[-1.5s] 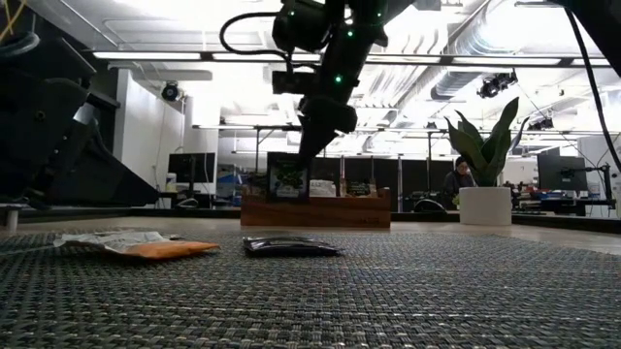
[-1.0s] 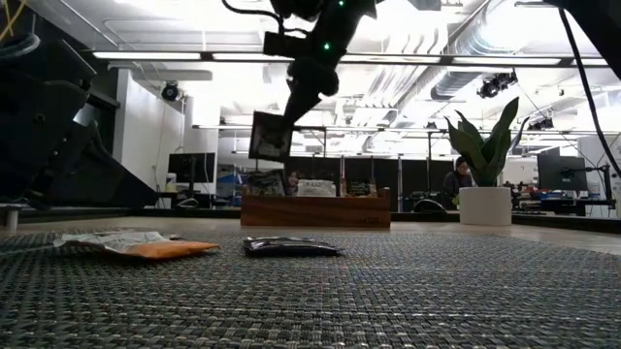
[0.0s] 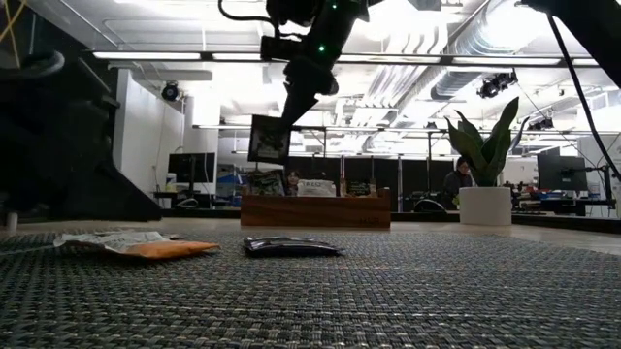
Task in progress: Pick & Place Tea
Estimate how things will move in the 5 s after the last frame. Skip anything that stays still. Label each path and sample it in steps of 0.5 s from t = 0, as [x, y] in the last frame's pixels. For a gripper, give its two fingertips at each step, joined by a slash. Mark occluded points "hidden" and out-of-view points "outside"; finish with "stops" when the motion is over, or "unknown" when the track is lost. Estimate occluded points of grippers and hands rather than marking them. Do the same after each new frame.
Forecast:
dark green tea packet: [270, 140] [270, 155] [270, 170] [271, 184] [272, 193] stops
robot's left gripper: [150, 215]/[162, 214] [149, 221]/[161, 221] [149, 222]/[160, 222] [149, 222]/[160, 222] [148, 222]/[159, 223] [148, 223]/[159, 223] [148, 223]/[159, 223] [148, 223]/[159, 223] [147, 226]/[158, 226] [157, 191]/[167, 189] [247, 186]/[256, 184]
robot's right gripper: [282, 130]/[282, 130] [282, 158]/[282, 158] [279, 161]/[279, 161] [281, 172]/[281, 172] [279, 176]/[279, 175] [278, 166]/[281, 163] [281, 129]/[284, 132] [320, 124]/[317, 130] [363, 144]/[361, 144] [332, 131]/[332, 131] [322, 206]/[322, 206]

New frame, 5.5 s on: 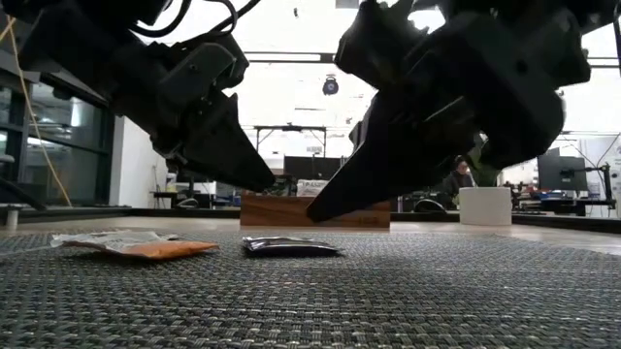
dark blue Ahmad tea packet: [291, 246] [289, 246] [288, 245] [292, 242] [299, 238] [299, 233] [299, 228] [299, 227] [299, 224] [299, 223] [294, 217]
robot's left gripper: [264, 189]/[273, 184] [264, 188]/[273, 184] [263, 191]/[272, 188] [268, 213]/[275, 205] [271, 221]/[280, 205] [256, 228]/[265, 209] [263, 220]/[272, 199] [296, 219]/[305, 193] [290, 214]/[291, 210] [290, 214]/[290, 214] [282, 215]/[282, 215]
robot's right gripper: [312, 211]/[312, 211] [299, 232]/[299, 232] [295, 228]/[295, 228] [315, 254]/[315, 254] [331, 266]/[331, 266] [333, 270]/[333, 270] [333, 270]/[333, 270] [331, 268]/[331, 268] [331, 268]/[331, 268] [322, 254]/[322, 254] [344, 148]/[344, 149]

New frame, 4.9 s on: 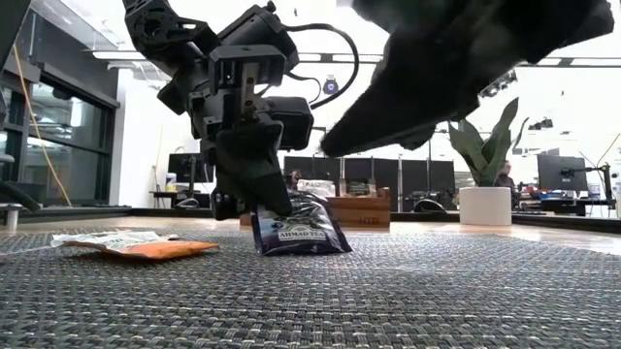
dark blue Ahmad tea packet: [299, 224] [277, 187] [246, 171] [263, 142] [273, 139] [273, 172] [271, 183] [272, 188] [274, 192] stops
robot's left gripper: [287, 218]/[287, 218] [269, 179]/[269, 179] [242, 162]/[242, 162] [270, 109]/[270, 109] [268, 130]/[268, 130] [267, 162]/[267, 162] [266, 169]/[266, 169] [267, 176]/[267, 176] [267, 176]/[267, 176] [260, 161]/[261, 162] [241, 138]/[240, 134]
robot's right gripper: [322, 149]/[322, 149] [401, 159]/[401, 159] [414, 178]/[414, 178] [409, 175]/[409, 175] [421, 171]/[420, 171] [420, 170]/[419, 171] [420, 173]/[420, 173] [421, 174]/[420, 174] stops

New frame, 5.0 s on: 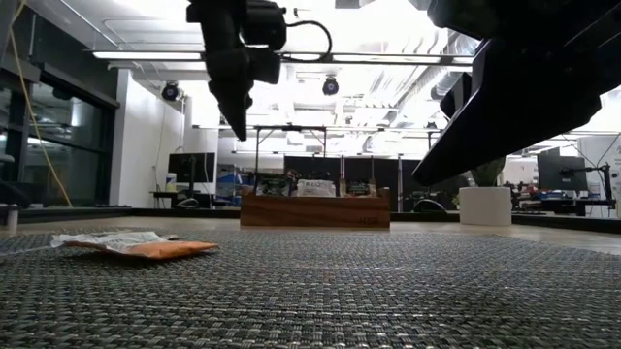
robot's left gripper: [241, 138]/[240, 134] [186, 167]/[183, 162] [137, 192]/[127, 187] [140, 160]/[128, 147] [129, 156]/[119, 144] [115, 170]/[106, 162] [50, 178]/[32, 164] [9, 188]/outside outside outside outside
robot's right gripper: [425, 176]/[424, 177] [415, 160]/[414, 161] [307, 118]/[307, 120] [192, 117]/[192, 117] [180, 103]/[180, 104] [166, 97]/[166, 97] outside outside outside outside outside

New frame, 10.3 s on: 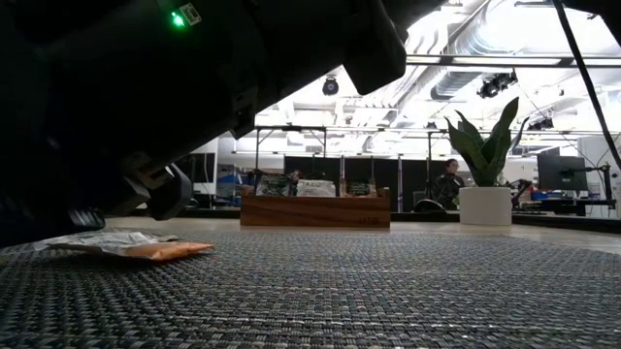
orange and white tea packet: [126, 247] [129, 240] [111, 246] stops

